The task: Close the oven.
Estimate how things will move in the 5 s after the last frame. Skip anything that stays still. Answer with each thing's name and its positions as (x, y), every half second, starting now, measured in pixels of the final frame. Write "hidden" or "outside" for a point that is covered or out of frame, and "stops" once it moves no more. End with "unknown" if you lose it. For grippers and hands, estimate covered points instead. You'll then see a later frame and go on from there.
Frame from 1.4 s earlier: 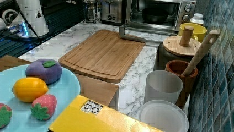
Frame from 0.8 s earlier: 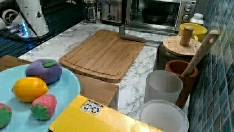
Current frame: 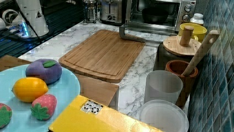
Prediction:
toaster oven door: (148, 31) (148, 31) (148, 31) (148, 31) (148, 31) (148, 31) (149, 30) (149, 27) (151, 22) (152, 18) (153, 14)

